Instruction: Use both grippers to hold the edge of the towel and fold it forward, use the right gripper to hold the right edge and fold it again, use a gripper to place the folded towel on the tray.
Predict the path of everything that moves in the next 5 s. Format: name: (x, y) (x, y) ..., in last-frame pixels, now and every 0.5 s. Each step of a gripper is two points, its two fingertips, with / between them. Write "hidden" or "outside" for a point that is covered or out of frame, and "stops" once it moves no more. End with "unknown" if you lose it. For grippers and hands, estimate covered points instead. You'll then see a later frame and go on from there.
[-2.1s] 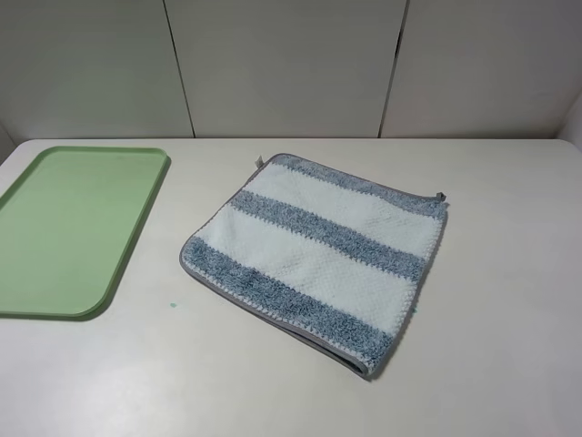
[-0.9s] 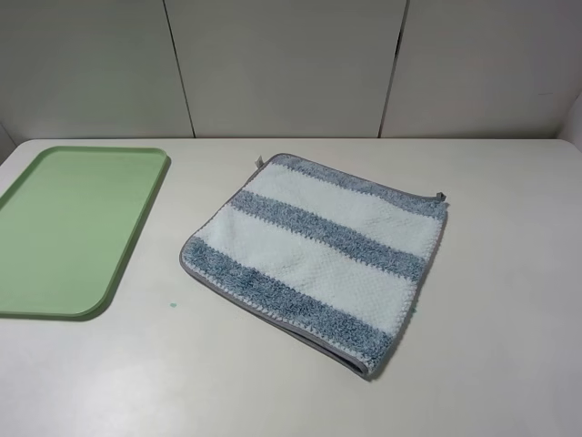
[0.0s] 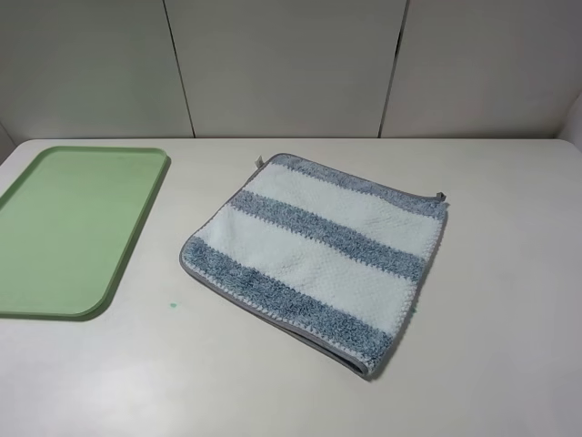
left gripper: outside (33, 170)/(7, 175) (167, 206)/(114, 208) (296, 287)/(257, 291) (343, 359)/(316, 332) (362, 370)/(329, 333) (364, 371)/(331, 333) (364, 371)/(331, 333) (364, 370)/(331, 333) (364, 369)/(332, 331) (378, 353)/(344, 319)
right gripper: outside outside (535, 86)/(580, 96) (490, 104)/(564, 112) (429, 149)/(502, 156) (384, 186)/(449, 196) (378, 203)/(441, 214) (408, 208)/(470, 220) (408, 209)/(468, 222) (411, 218)/(469, 230) (412, 218)/(464, 230)

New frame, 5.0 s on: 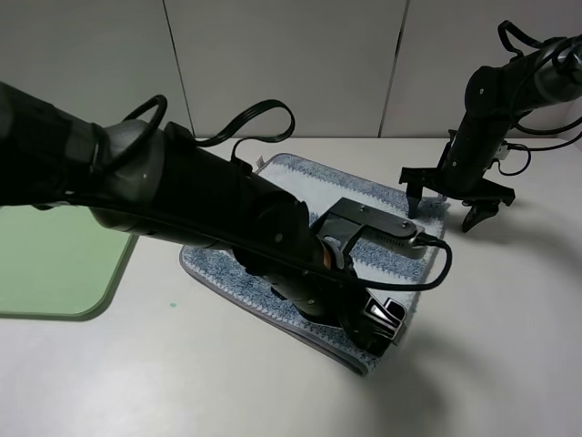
blue and white striped towel: (318, 252) (318, 252) (319, 253) (321, 254) (325, 257) (328, 259) (331, 259) (341, 258) (376, 253) (399, 250) (407, 250)
left gripper: (378, 353)/(344, 319) (409, 353)/(357, 313) (406, 372)/(356, 333) (394, 368)/(355, 339) (379, 361)/(356, 346) (366, 359)/(358, 354) (367, 356)/(360, 351) (376, 343)/(368, 339) (404, 331)/(396, 326) (424, 335)/(416, 329) (421, 341)/(412, 335)
right gripper: (412, 218)/(464, 230) (412, 218)/(464, 230) (411, 218)/(463, 230) (411, 218)/(463, 230) (413, 220)/(457, 228) (425, 224)/(440, 221) (431, 220)/(444, 216) (450, 202)/(464, 196) (492, 187)/(506, 181) (514, 174)/(528, 166) (519, 169)/(534, 162)

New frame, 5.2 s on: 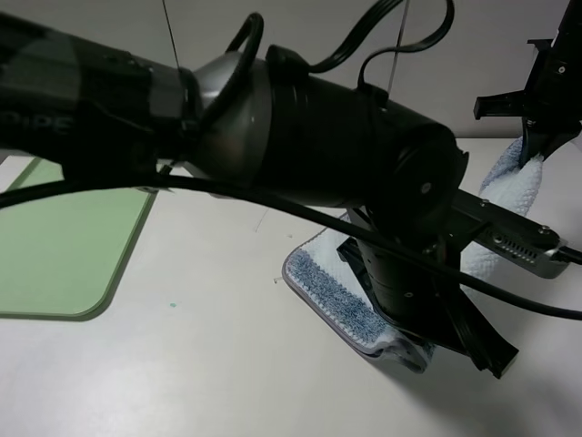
blue and white striped towel: (411, 250) (401, 245) (386, 247) (381, 245) (376, 244) (370, 244) (365, 245) stops
left gripper: (419, 344)/(410, 338) (377, 307)/(369, 302) (341, 270)/(333, 266) (329, 262)/(316, 255) (316, 254)/(299, 244) (309, 248)/(282, 227) (309, 244)/(266, 204) (251, 231)/(204, 192) (166, 214)/(121, 185) (80, 197)/(37, 178) outside
right gripper: (522, 167)/(537, 159) (497, 172)/(511, 165) (479, 170)/(493, 166) (458, 170)/(477, 169) (437, 170)/(461, 173) (423, 165)/(459, 171) (416, 153)/(476, 163) (440, 136)/(505, 149) (478, 117)/(541, 132) (516, 98)/(577, 116) (544, 113)/(580, 127)

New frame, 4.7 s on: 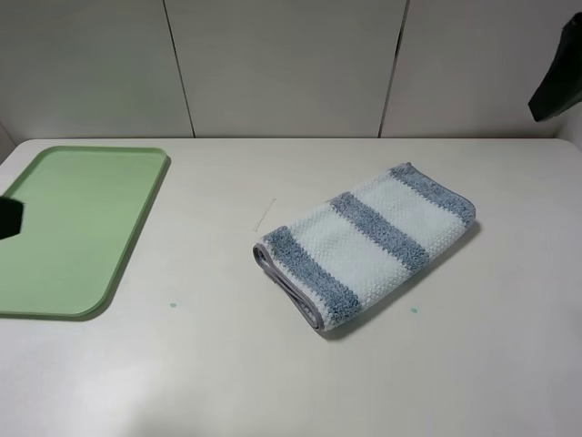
blue and white striped towel: (363, 245) (363, 245) (363, 245) (363, 245) (363, 245) (363, 245) (363, 245) (363, 245) (363, 245) (363, 245) (375, 238)
right gripper: (534, 114)/(580, 127) (550, 112)/(580, 127) (548, 112)/(580, 127) (542, 113)/(580, 125) (537, 118)/(580, 123) (489, 154)/(558, 126) (439, 162)/(485, 132) (435, 192)/(473, 168) (430, 211)/(464, 189) (428, 217)/(459, 197) (438, 207)/(446, 202)

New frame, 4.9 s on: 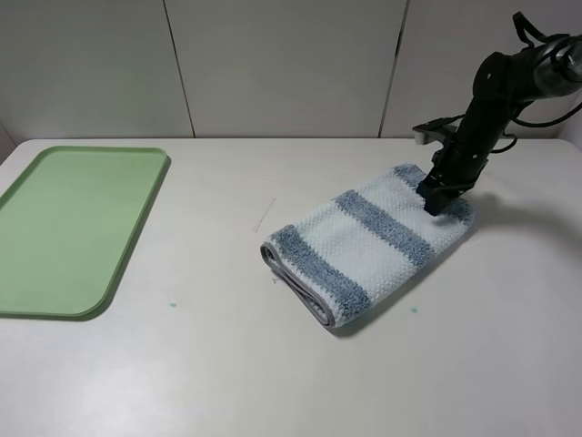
blue and white striped towel: (367, 243) (399, 220) (436, 186) (428, 187) (419, 189) (405, 197) (400, 204) (398, 208) stops
right gripper: (431, 213)/(439, 208) (460, 187)/(466, 182) (495, 145)/(501, 140) (469, 151)/(475, 146) (442, 157)/(448, 152) (413, 180)/(419, 174) (401, 197)/(408, 190) (394, 173)/(424, 160) (386, 142)/(444, 121) (466, 189)/(529, 166) (549, 239)/(580, 232)

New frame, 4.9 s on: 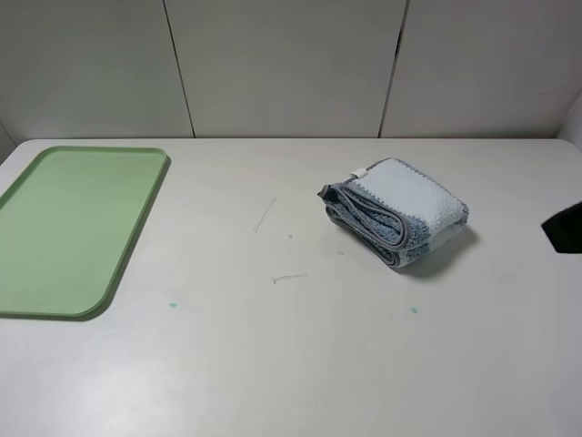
left gripper: outside outside outside outside outside outside outside (90, 158)/(62, 153) (238, 148)/(207, 141) (332, 169)/(311, 162) (371, 195)/(347, 185)

